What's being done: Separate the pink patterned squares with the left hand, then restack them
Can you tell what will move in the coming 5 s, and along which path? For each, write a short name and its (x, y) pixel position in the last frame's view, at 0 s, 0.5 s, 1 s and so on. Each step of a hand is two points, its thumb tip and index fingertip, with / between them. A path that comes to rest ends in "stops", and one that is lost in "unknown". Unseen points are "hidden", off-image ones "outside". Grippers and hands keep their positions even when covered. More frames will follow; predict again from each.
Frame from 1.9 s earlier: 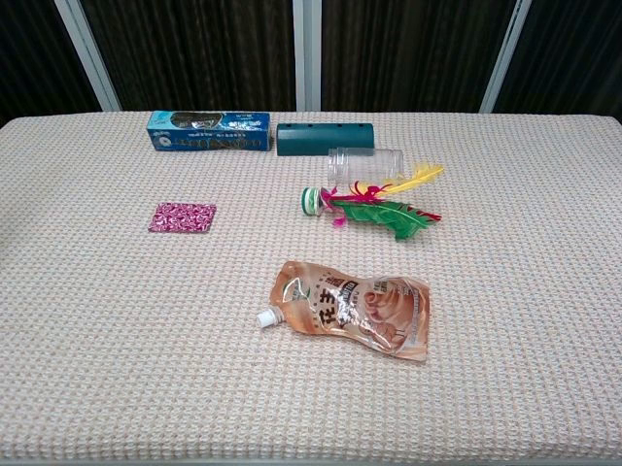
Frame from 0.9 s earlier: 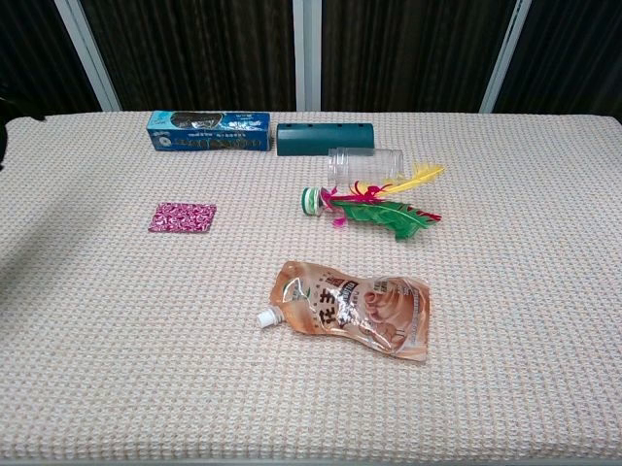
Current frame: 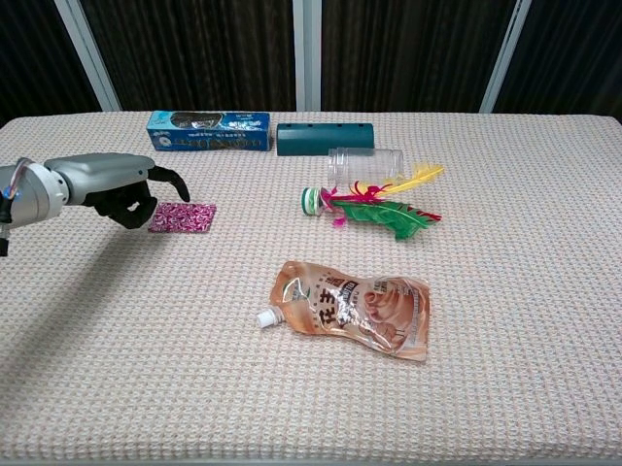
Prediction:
pink patterned square: (183, 217) (183, 220) (185, 253) stops
pink patterned square: (183, 217) (183, 220) (183, 222) (183, 222) (183, 222) (183, 221) (183, 221) (175, 222) (136, 223) (104, 225) (104, 225)
left robot hand: (153, 203)/(187, 201) (156, 217)/(189, 217) (153, 247)/(191, 249) (145, 222)/(180, 219) (153, 231)/(186, 228) (153, 237)/(186, 236) (159, 223)/(190, 221) (163, 225)/(193, 221) (121, 230)/(152, 226) (95, 228)/(126, 221) (132, 227)/(160, 195)

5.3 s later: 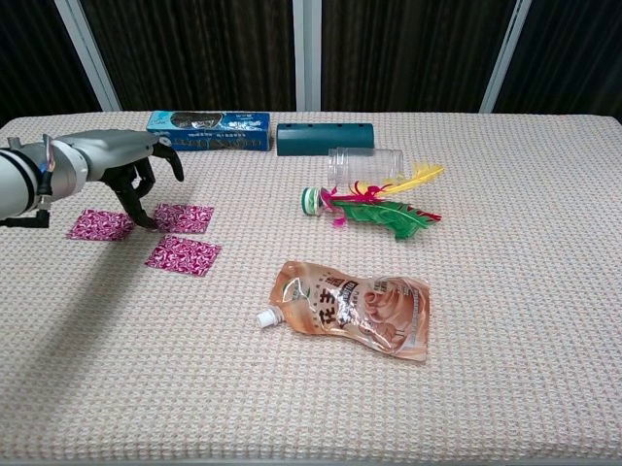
pink patterned square: (181, 218) (181, 218) (181, 218) (181, 218) (180, 219) (182, 212) (180, 220) (180, 237) (183, 249) stops
left robot hand: (155, 226)/(181, 180) (170, 232)/(189, 190) (174, 238)/(190, 200) (176, 238)/(191, 202) (177, 237)/(190, 204) (177, 229)/(190, 197) (174, 238)/(188, 203) (174, 256)/(188, 220) (177, 269)/(192, 233) (175, 264)/(192, 227) (144, 238)/(162, 197)

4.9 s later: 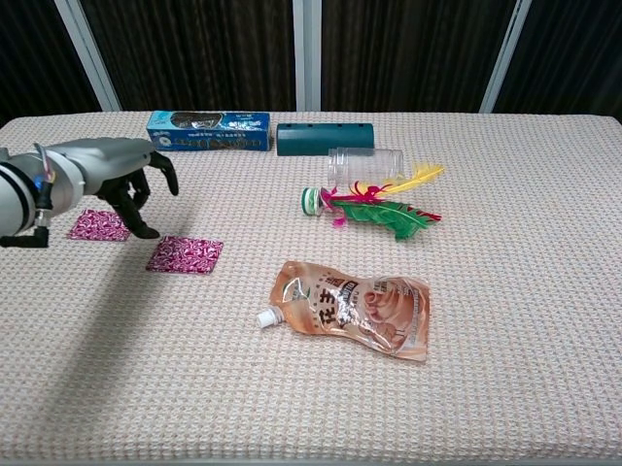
pink patterned square: (104, 225) (104, 225) (104, 225) (105, 226) (107, 227) (134, 221) (167, 236) (188, 244) (188, 248) (184, 253) (183, 253)
left robot hand: (156, 236)/(175, 194) (92, 249)/(111, 209) (95, 249)/(112, 210) (98, 246)/(114, 210) (100, 244)/(114, 213) (128, 239)/(139, 210) (158, 253)/(169, 222) (179, 261)/(190, 230) (176, 266)/(190, 233) (174, 270)/(189, 235) (143, 234)/(154, 183)

